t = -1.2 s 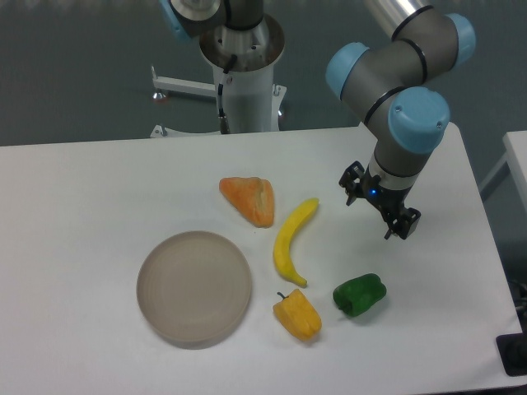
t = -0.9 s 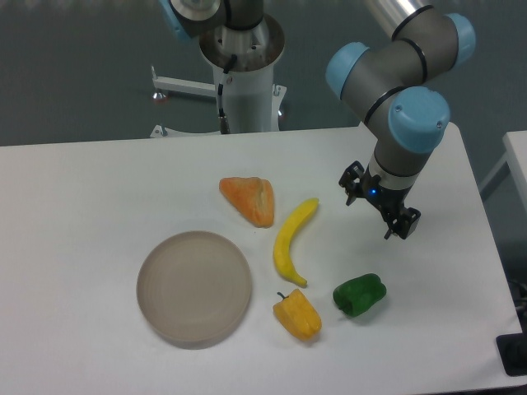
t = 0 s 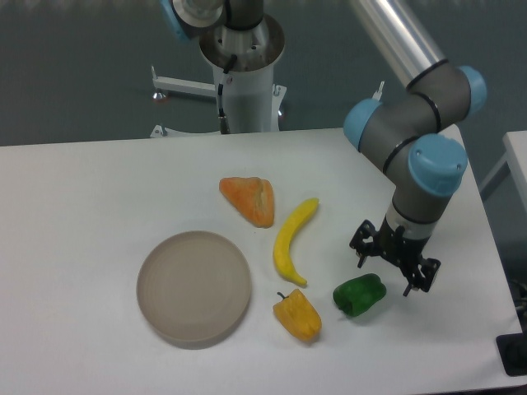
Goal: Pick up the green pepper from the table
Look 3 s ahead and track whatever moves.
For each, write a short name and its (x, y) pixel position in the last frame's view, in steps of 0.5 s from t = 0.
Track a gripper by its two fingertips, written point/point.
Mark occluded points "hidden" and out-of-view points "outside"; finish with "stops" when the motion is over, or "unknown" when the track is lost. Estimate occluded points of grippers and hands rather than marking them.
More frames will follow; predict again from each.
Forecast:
green bell pepper: (360, 295) (360, 295) (360, 295) (352, 288) (353, 261) (371, 222) (383, 209)
gripper: (406, 293)/(364, 267) (400, 301)/(359, 274) (384, 301)/(346, 274) (365, 301)/(341, 282) (359, 263)/(346, 254) (382, 219)/(368, 209) (398, 210)/(384, 199)

